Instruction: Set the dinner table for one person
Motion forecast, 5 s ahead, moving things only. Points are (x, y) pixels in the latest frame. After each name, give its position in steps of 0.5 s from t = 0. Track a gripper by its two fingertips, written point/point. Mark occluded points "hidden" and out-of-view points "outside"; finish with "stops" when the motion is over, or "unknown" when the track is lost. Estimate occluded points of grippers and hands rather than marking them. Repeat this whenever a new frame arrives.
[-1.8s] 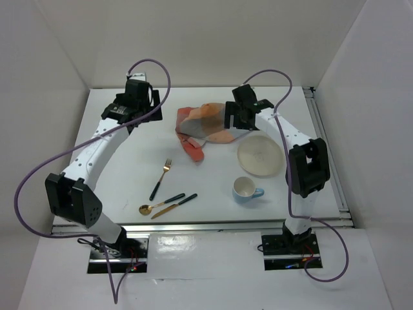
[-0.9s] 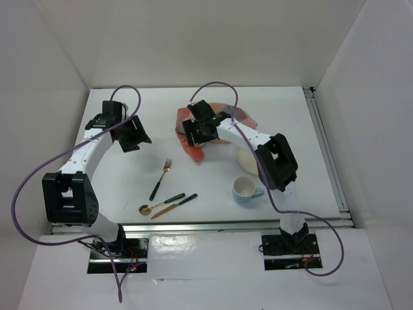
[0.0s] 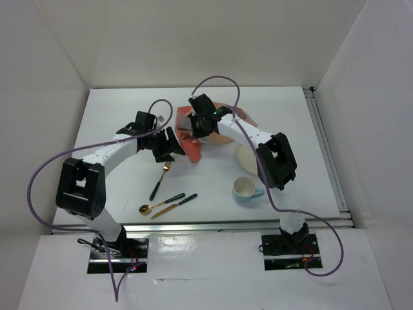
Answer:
orange and blue checked placemat: (210, 127) (210, 127) (212, 123) (194, 106) (184, 110) (188, 95) (187, 112) (186, 124) (185, 132) (186, 138) (187, 144)
gold fork with dark handle: (161, 180) (161, 180) (161, 180) (161, 180) (161, 180) (161, 180) (161, 180) (161, 180) (161, 180) (159, 185) (157, 191)
robot's left gripper: (174, 159)/(184, 153) (185, 162)/(194, 157) (193, 150)/(193, 150) (145, 80)/(145, 80) (120, 71)/(120, 71) (133, 71)/(133, 71) (137, 109)/(137, 109) (132, 131)/(135, 128) (154, 137)/(154, 137) (155, 149)/(155, 149) (154, 157)/(154, 157)
robot's right gripper: (194, 137)/(194, 137) (206, 134)/(206, 134) (211, 127)/(211, 127) (232, 89)/(232, 89) (244, 72)/(244, 72) (241, 67)/(241, 67) (238, 107)/(240, 106) (232, 126)/(236, 126) (215, 139)/(215, 139) (223, 151)/(223, 151) (227, 157)/(227, 157)

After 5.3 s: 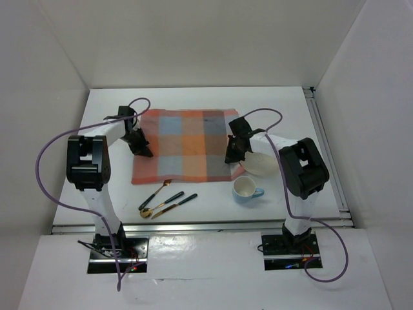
orange and blue checked placemat: (188, 146) (191, 145) (195, 144) stops
round cream plate: (261, 156) (263, 156) (267, 157) (269, 158) (269, 158) (270, 157) (268, 145) (233, 115) (198, 135) (199, 139) (199, 139)
robot's left gripper: (151, 155)/(151, 155) (157, 151)/(157, 151) (162, 149)/(162, 149) (159, 144)/(159, 144) (158, 127)/(158, 127) (161, 130)/(161, 130) (165, 131)/(165, 131) (161, 142)/(161, 142) (148, 145)/(148, 145) (150, 145)/(150, 145) (154, 144)/(154, 144)
robot's right gripper: (227, 162)/(227, 162) (230, 163)/(230, 163) (235, 162)/(235, 162) (232, 146)/(245, 150) (286, 158)/(299, 174) (281, 171)/(288, 182) (292, 165)/(292, 165) (245, 118)/(245, 118) (218, 142)/(218, 142) (221, 134)/(236, 140) (249, 172)/(261, 178)

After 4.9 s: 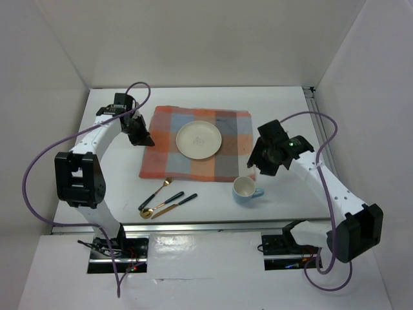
light blue mug: (246, 190) (246, 190) (245, 187) (240, 165) (238, 120) (235, 119) stops
gold fork with dark handle: (156, 193) (156, 193) (156, 193) (156, 193) (156, 193) (156, 193) (156, 193) (156, 193) (156, 194) (156, 192) (152, 186)
robot's left gripper: (153, 144)/(153, 144) (154, 145)/(154, 145) (155, 144)/(155, 144) (156, 144)/(156, 144) (156, 146)/(156, 146) (155, 153)/(155, 153) (151, 159)/(159, 157) (151, 182)/(163, 181) (150, 190)/(162, 189) (149, 195)/(157, 195) (149, 191)/(152, 191)
robot's right gripper: (249, 166)/(261, 172) (249, 181)/(262, 185) (250, 181)/(254, 182) (250, 161)/(250, 161) (247, 117)/(247, 117) (244, 117)/(244, 117) (232, 111)/(249, 116) (247, 92)/(268, 99) (254, 104)/(275, 112) (253, 111)/(274, 118) (253, 111)/(274, 119)

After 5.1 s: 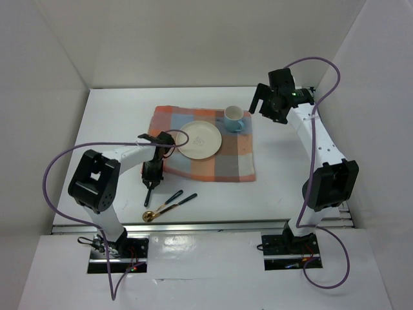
gold fork with dark handle: (152, 184) (149, 180) (150, 154) (161, 139) (163, 148) stops
gold spoon with dark handle: (162, 206) (162, 206) (162, 206) (162, 206) (162, 206) (162, 206) (162, 206) (162, 206) (162, 203) (160, 195) (159, 181)
robot's left gripper: (149, 187)/(152, 187) (145, 182)/(148, 182) (143, 143)/(146, 143) (161, 142)/(164, 142) (160, 150)/(163, 150) (153, 133)/(169, 132) (135, 115)/(155, 110) (132, 117)/(151, 111) stops
robot's right gripper: (253, 112)/(274, 119) (252, 114)/(273, 121) (250, 116)/(270, 123) (248, 127)/(269, 132) (246, 129)/(266, 134) (219, 145)/(239, 140) (178, 196)/(189, 178) (169, 206)/(174, 190) (167, 202)/(170, 192) (165, 199)/(166, 195) (164, 192)/(165, 188)

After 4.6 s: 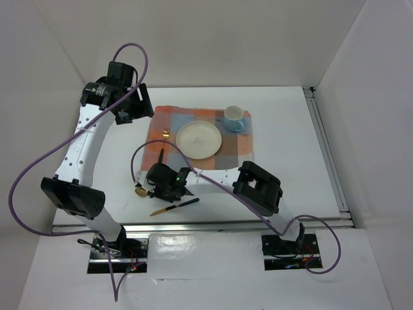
gold spoon with dark handle: (159, 193) (159, 177) (189, 165) (228, 154) stops
gold knife with dark handle: (175, 207) (175, 207) (175, 207) (175, 207) (175, 207) (175, 207) (175, 206) (175, 201) (189, 188) (229, 162) (240, 150)
robot's right gripper: (164, 198)/(165, 195) (163, 186)/(165, 182) (212, 178)/(215, 177) (230, 160)/(233, 161) (222, 157)/(229, 158) (213, 154)/(222, 152) (187, 209)/(192, 195) (186, 206)/(189, 198) (191, 198)/(192, 196) (230, 171)/(233, 171) (241, 160)/(243, 160)

